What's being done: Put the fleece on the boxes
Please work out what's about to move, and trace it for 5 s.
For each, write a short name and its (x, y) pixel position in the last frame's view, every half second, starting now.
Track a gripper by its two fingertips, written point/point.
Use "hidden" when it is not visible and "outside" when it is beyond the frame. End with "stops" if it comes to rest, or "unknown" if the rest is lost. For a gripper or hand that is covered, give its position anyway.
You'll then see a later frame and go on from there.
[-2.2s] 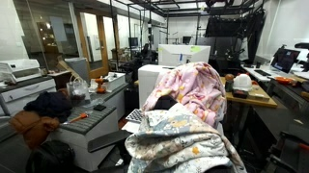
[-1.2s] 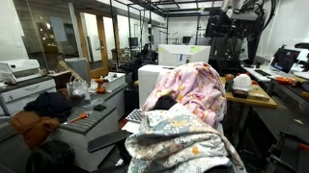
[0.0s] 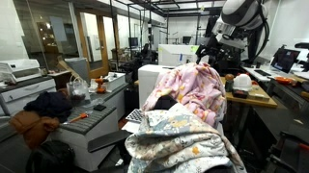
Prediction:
gripper: (211, 67)/(198, 64) (207, 71)/(194, 67) (202, 79)/(190, 74) (196, 78)/(185, 74) (198, 78)/(188, 75) (194, 82)/(184, 79) (191, 82)/(182, 80) (187, 89)/(182, 88) (184, 90)/(184, 90) (182, 86)/(181, 86) (179, 73)/(179, 73)

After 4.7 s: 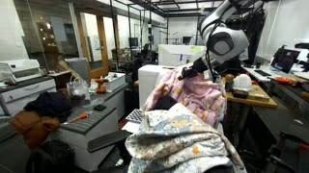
pink patterned fleece blanket: (189, 92) (189, 89) (188, 81) (189, 74) (192, 69) (194, 64) (195, 61) (196, 61) (196, 63) (196, 67) (198, 73)
gripper: (181, 80)/(180, 80) (179, 64)/(178, 64) (184, 38)/(184, 38) (191, 22)/(191, 21) (200, 7)/(200, 7) outside outside outside outside outside outside

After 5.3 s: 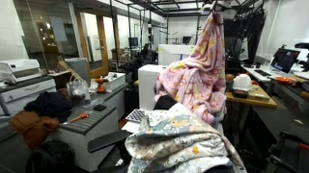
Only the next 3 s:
pink patterned fleece blanket: (199, 75) (197, 80) (195, 84) stops
gripper: (216, 11)/(204, 5) (222, 34)/(210, 30) (224, 54)/(211, 51) (226, 72)/(213, 70) (232, 86)/(218, 84) (239, 96)/(225, 96) (252, 108)/(237, 110)

